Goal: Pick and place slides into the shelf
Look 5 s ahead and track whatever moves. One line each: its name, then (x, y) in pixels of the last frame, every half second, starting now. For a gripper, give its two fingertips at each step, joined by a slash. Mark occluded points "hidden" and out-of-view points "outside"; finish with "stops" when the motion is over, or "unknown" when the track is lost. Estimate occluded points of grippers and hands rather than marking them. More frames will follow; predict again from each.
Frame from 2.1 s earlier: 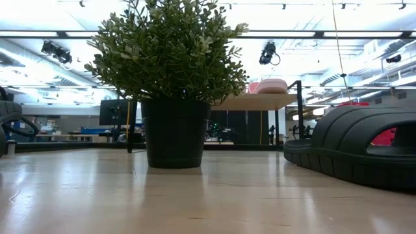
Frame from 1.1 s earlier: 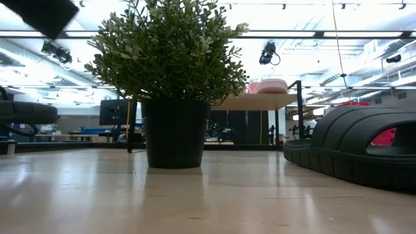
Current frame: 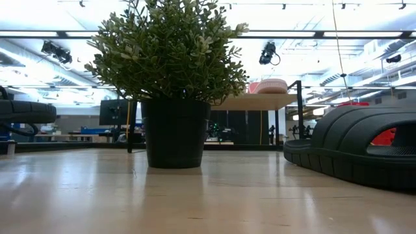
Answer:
black slide sandal: (13, 113) (13, 113) (13, 113) (13, 113) (11, 112) (10, 111) (15, 117) (20, 123) (25, 130) stops

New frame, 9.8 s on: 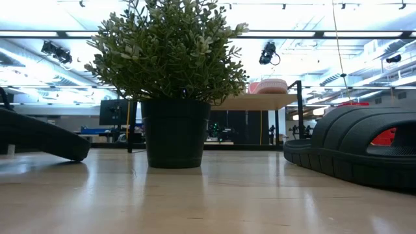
black slide sandal: (27, 132) (27, 132) (25, 129) (23, 126) (21, 119) (20, 116) (21, 116) (26, 117) (12, 69) (3, 40) hidden

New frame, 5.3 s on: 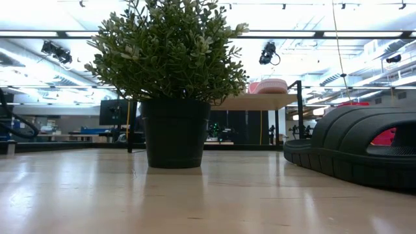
left gripper: outside outside outside outside (177, 47)/(183, 47) (177, 52)/(184, 52) (178, 55)/(184, 55) (178, 57)/(185, 57) (178, 59)/(185, 59) (178, 62)/(185, 62) (178, 64)/(185, 64)

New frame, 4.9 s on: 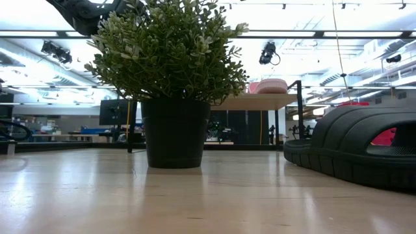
left gripper: (178, 64)/(185, 64) (179, 65)/(185, 65) (179, 66)/(185, 66) (179, 67)/(185, 67) (178, 68)/(185, 68) (175, 70)/(182, 70) (173, 72)/(179, 72) (172, 74)/(178, 74) (173, 76)/(179, 76) stops

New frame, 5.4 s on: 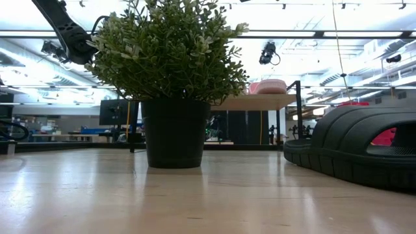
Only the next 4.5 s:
left gripper: (173, 78)/(179, 78) (172, 78)/(179, 78) (172, 78)/(179, 78) (172, 78)/(179, 78) (170, 77)/(180, 77) (167, 77)/(182, 77) (166, 78)/(183, 78) stops

